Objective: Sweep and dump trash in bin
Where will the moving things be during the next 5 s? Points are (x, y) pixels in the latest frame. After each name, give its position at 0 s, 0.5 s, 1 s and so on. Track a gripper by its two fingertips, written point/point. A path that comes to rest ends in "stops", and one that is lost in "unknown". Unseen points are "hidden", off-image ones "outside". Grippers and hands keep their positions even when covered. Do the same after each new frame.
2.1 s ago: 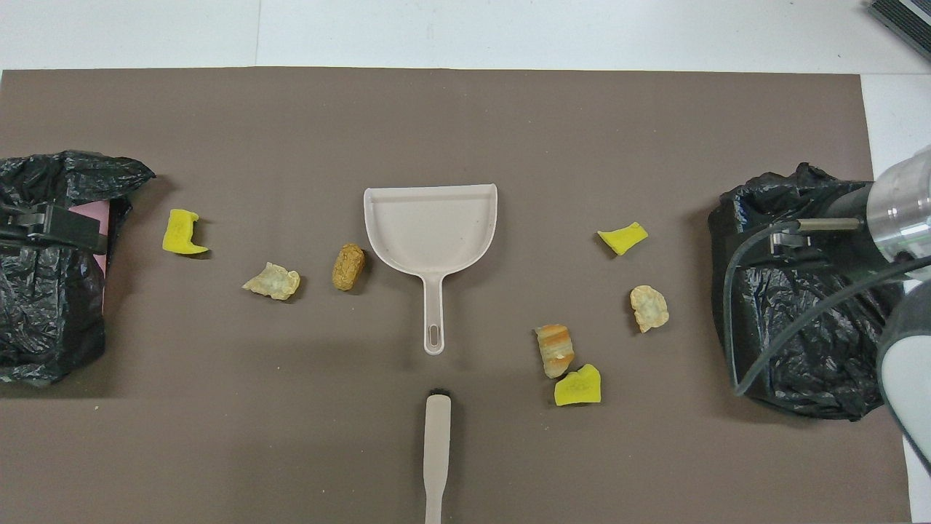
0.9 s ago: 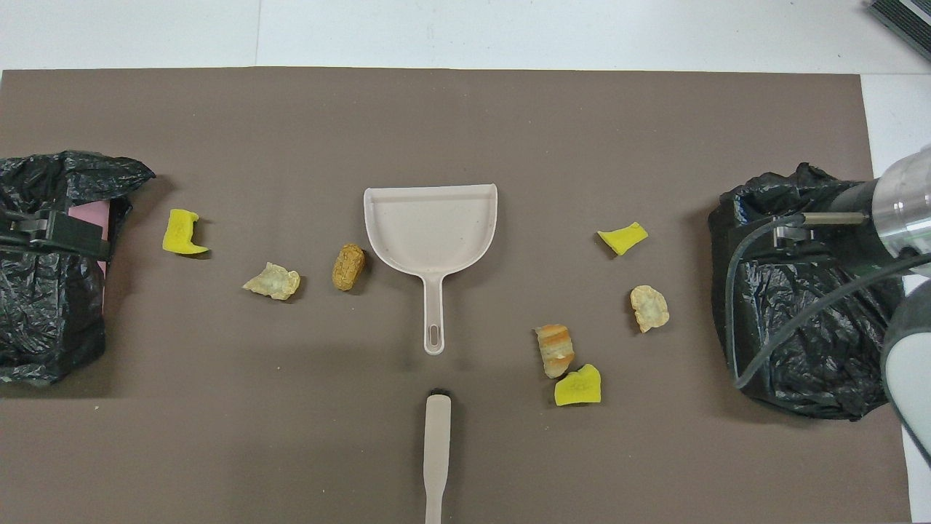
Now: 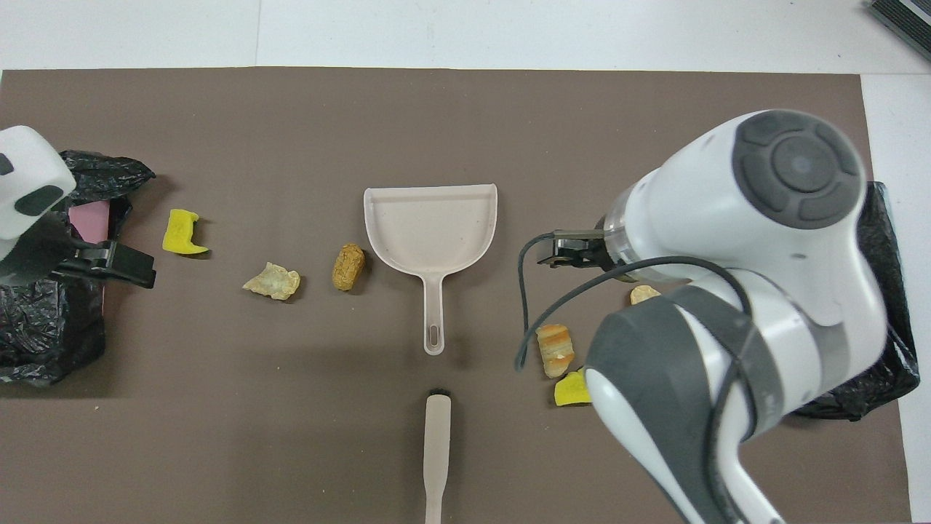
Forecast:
beige dustpan: (431, 240) (431, 240) (431, 240) (431, 240) (436, 231) (462, 198) (479, 214) (490, 237) (487, 247) (475, 255) (467, 265)
beige hand brush: (436, 458) (436, 458) (436, 458) (436, 458) (436, 458) (436, 458) (436, 458) (434, 458) (382, 422) (287, 360) (190, 301)
robot's left gripper: (148, 278)/(73, 274) (243, 328)/(179, 315) (302, 394)/(247, 372) (346, 442)/(299, 411) (398, 497)/(348, 465) outside/(396, 506) outside/(407, 508) outside (399, 478)/(382, 481) (312, 397)/(295, 403) (198, 341)/(181, 345)
robot's right gripper: (624, 262)/(554, 259) (518, 281)/(455, 277) (473, 290)/(416, 290) (463, 299)/(414, 300) (452, 298)/(434, 299) (499, 249)/(481, 253) (533, 259)/(519, 271) (567, 246)/(562, 263) (559, 249)/(556, 266) (545, 254)/(542, 271) (538, 261)/(536, 278)

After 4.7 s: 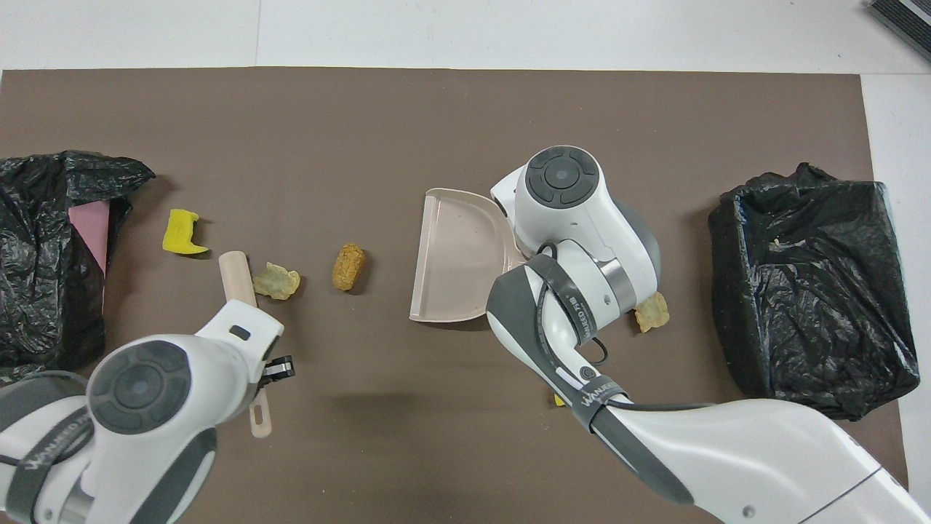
beige dustpan: (471, 258) (464, 271) (463, 274) (463, 274) (463, 274) (465, 272) (470, 269) (519, 241) (628, 235) (780, 263) (875, 283)
beige hand brush: (246, 333) (152, 280) (154, 267) (231, 273) (329, 296) (385, 309) (370, 305) (372, 347) (402, 398) (421, 424) (424, 428)
yellow L-shaped sponge piece: (183, 233) (183, 233) (188, 231) (262, 236) (363, 259) (433, 273) (450, 270) (501, 245) (611, 238) (762, 265) (865, 287)
pale lumpy food scrap: (272, 282) (272, 282) (272, 282) (272, 282) (366, 303) (435, 315) (458, 312) (513, 290) (624, 288) (776, 317) (884, 336)
brown nugget: (348, 266) (348, 266) (348, 266) (348, 266) (430, 273) (486, 276) (494, 270) (545, 245) (655, 236) (804, 259) (908, 276)
robot's left gripper: (268, 375)/(250, 379) (164, 323)/(146, 326) (161, 305)/(145, 307) (241, 312)/(225, 314) (331, 336)/(316, 334) (424, 360)/(409, 359) (388, 342)/(373, 343) (370, 380)/(354, 382) (417, 450)/(401, 451) (438, 475)/(422, 477) (448, 459)/(402, 466)
robot's right gripper: (543, 255)/(541, 272) (538, 261)/(537, 279) (537, 263)/(536, 281) (538, 265)/(537, 282) (539, 266)/(538, 283) (539, 266)/(539, 284) (542, 264)/(541, 281) (585, 234)/(584, 252) (719, 217)/(721, 237) (868, 238)/(874, 258) outside

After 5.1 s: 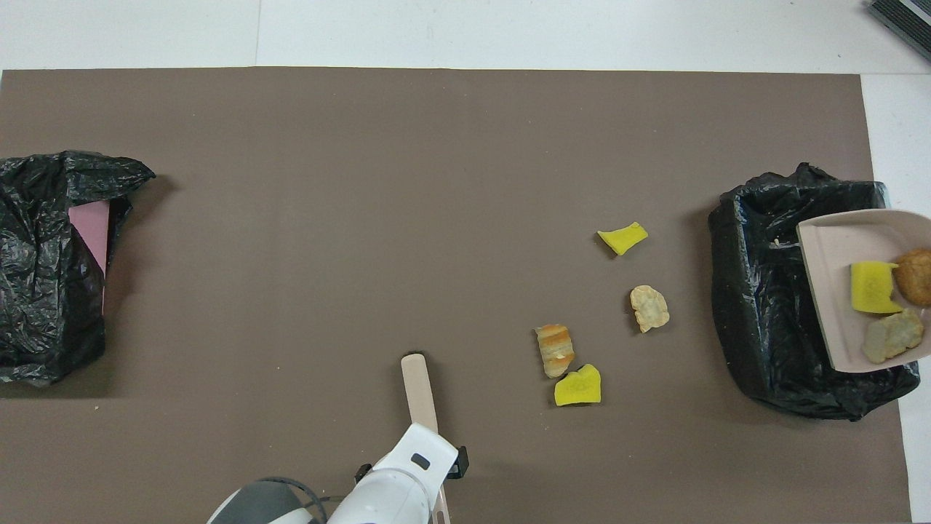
beige dustpan: (882, 284) (861, 284) (855, 291) (864, 298) (896, 304) (925, 300) (864, 271) (734, 214) (619, 171) (521, 163) (445, 180)
yellow L-shaped sponge piece: (873, 288) (847, 287) (788, 304) (780, 317) (781, 317) (787, 319) stops
pale lumpy food scrap: (893, 336) (872, 332) (840, 338) (816, 353) (802, 344) (817, 344) (819, 354) stops
brown nugget: (916, 277) (893, 274) (825, 289) (804, 295) (796, 291) stops
robot's left gripper: (448, 451)/(397, 460) (409, 354)/(353, 364) (316, 275)/(257, 279) (275, 253)/(213, 257) (216, 232)/(151, 243) (131, 219)/(62, 228) (92, 224)/(14, 227) (75, 252)/outside (84, 280)/(3, 280) (98, 285)/(17, 282) (98, 276)/(17, 271)
robot's right gripper: outside outside outside outside outside outside outside (850, 243)/(835, 265) (687, 213)/(666, 224) (539, 221)/(519, 224) (448, 245)/(429, 244)

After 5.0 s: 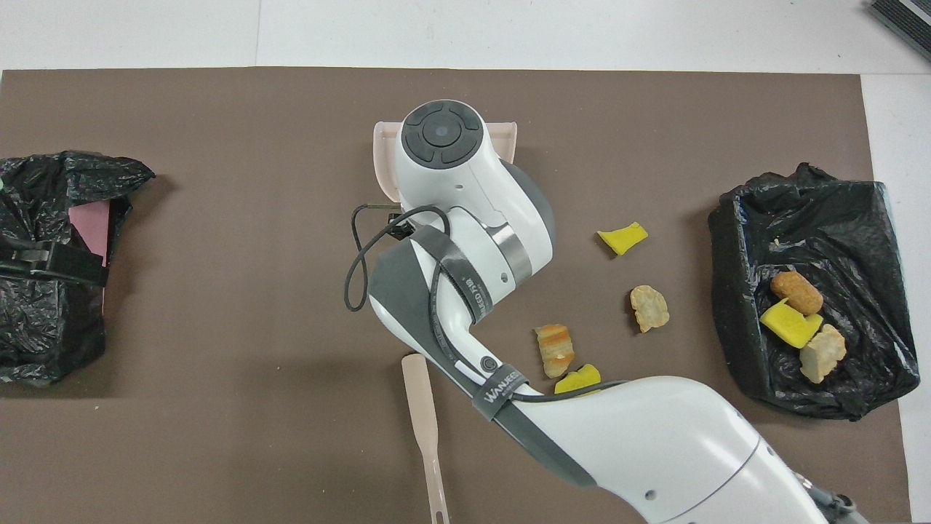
beige dustpan: (445, 179) (422, 203) stops
beige hand brush: (425, 428) (425, 428) (425, 428) (425, 428) (425, 428) (425, 428) (425, 428) (425, 428) (425, 429) (431, 422) (496, 411)
robot's left gripper: (99, 276)/(18, 272) (96, 250)/(15, 243) (103, 240)/(23, 233) (112, 237)/(33, 227) (205, 225)/(136, 208) (334, 224)/(276, 209) (412, 246)/(358, 239) (446, 265)/(397, 263) (428, 273)/(413, 272) (419, 272)/(409, 272) (424, 268)/(398, 269)
robot's right gripper: (449, 245)/(430, 243) (427, 266)/(409, 265) (426, 270)/(406, 270) (450, 254)/(409, 252) (482, 300)/(416, 300) (487, 408)/(423, 416) (480, 465)/(424, 479) (467, 476)/(418, 490) (451, 481)/(433, 486) (450, 476)/(435, 480) (505, 478)/(489, 480)

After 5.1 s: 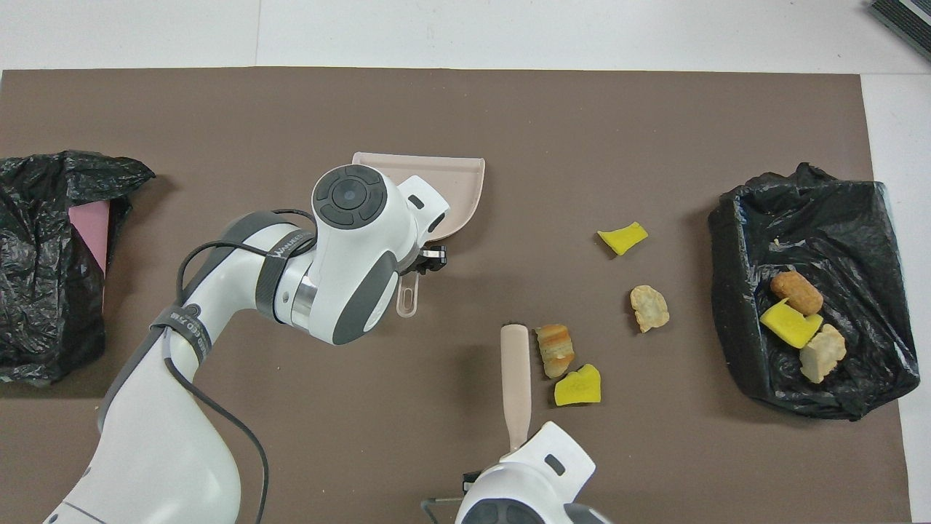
beige dustpan: (417, 208) (402, 205) (384, 201) (374, 244) (368, 284) (397, 301) (408, 295) (416, 293) (422, 289) (429, 285) (447, 290)
beige hand brush: (518, 408) (559, 415) (590, 430) (554, 408) (547, 336) (550, 317) (546, 313) (499, 337) (518, 324) (616, 295) (688, 304)
striped orange bread piece: (554, 349) (554, 349) (554, 349) (542, 327) (512, 274) (495, 266) (477, 262) (457, 259) (446, 256) (451, 252) (470, 257)
yellow rounded sponge piece: (579, 386) (579, 386) (579, 386) (555, 361) (540, 294) (527, 278) (508, 275) (447, 294) (416, 303) (421, 299) (440, 303)
robot's left gripper: (423, 266)/(397, 267) (417, 264)/(399, 264) (359, 264)/(341, 258) (312, 298)/(299, 284) (279, 316)/(274, 297) (317, 323)/(313, 305) (332, 321)/(328, 303) (347, 325)/(342, 308) (352, 322)/(346, 305) (352, 318)/(346, 301) (376, 321)/(371, 303)
robot's right gripper: (529, 473)/(511, 473) (621, 433)/(605, 428) (586, 483)/(572, 473) (527, 463)/(515, 453) (531, 378)/(518, 370) (561, 362)/(546, 361) (572, 353)/(558, 358) (532, 381)/(519, 389) (545, 364)/(531, 371) (644, 327)/(628, 331) (703, 357)/(686, 357)

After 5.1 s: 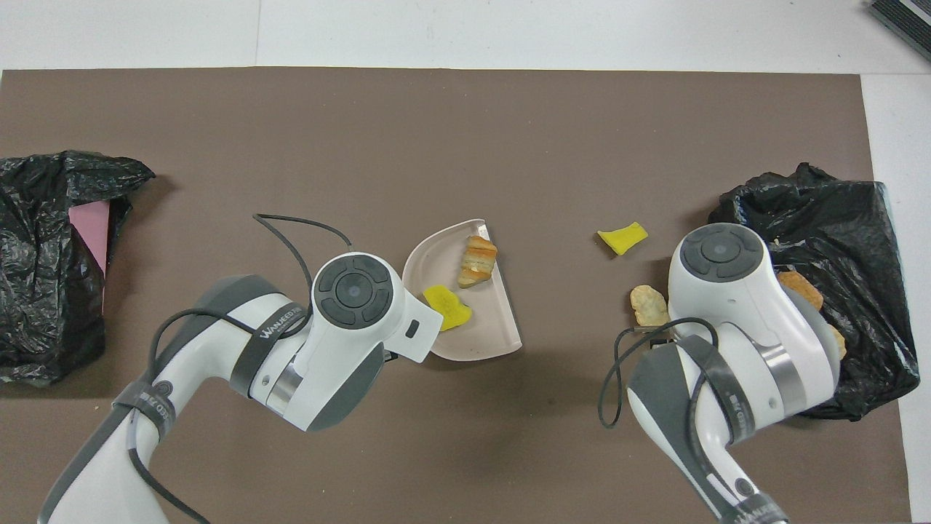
beige dustpan: (454, 294) (455, 329) (458, 325) (468, 308) (456, 286) (440, 281) (442, 283) (449, 289) (459, 292) (456, 282) (452, 268)
beige hand brush: (697, 310) (688, 343) (594, 346) (528, 367) (572, 314) (652, 262) (663, 252) (616, 271) (534, 312) (524, 311) (528, 306)
striped orange bread piece: (477, 261) (473, 291) (476, 288) (490, 273) (475, 250) (455, 245) (455, 247) (463, 254) (468, 248) (459, 240) (449, 229)
yellow rounded sponge piece: (447, 307) (449, 339) (452, 335) (447, 315) (434, 298) hidden hidden hidden hidden hidden (435, 281)
pale oval bread piece: (649, 307) (649, 307) (555, 311) (488, 325) (475, 305) (458, 301) (460, 303) (469, 310) (483, 318) (476, 311) (465, 298)
yellow triangular sponge piece: (623, 237) (623, 237) (623, 237) (623, 237) (623, 237) (623, 237) (604, 241) (568, 247) (491, 282) (475, 277) (470, 263)
robot's left gripper: (383, 327)/(378, 309) (385, 364)/(378, 346) (387, 361)/(380, 343) (400, 345)/(393, 328) (390, 326)/(383, 310) (368, 324)/(359, 307) (369, 322)/(360, 306) (380, 327)/(372, 311) (398, 332)/(390, 315) (386, 314)/(380, 297) (362, 290)/(357, 273)
robot's right gripper: (709, 372)/(691, 371) (704, 393)/(688, 393) (617, 395)/(601, 397) (549, 422)/(534, 427) (590, 368)/(574, 371) (697, 295)/(680, 297) (694, 296)/(679, 298) (646, 309)/(632, 315) (560, 355)/(547, 362) (554, 353)/(541, 359) (556, 362)/(540, 366)

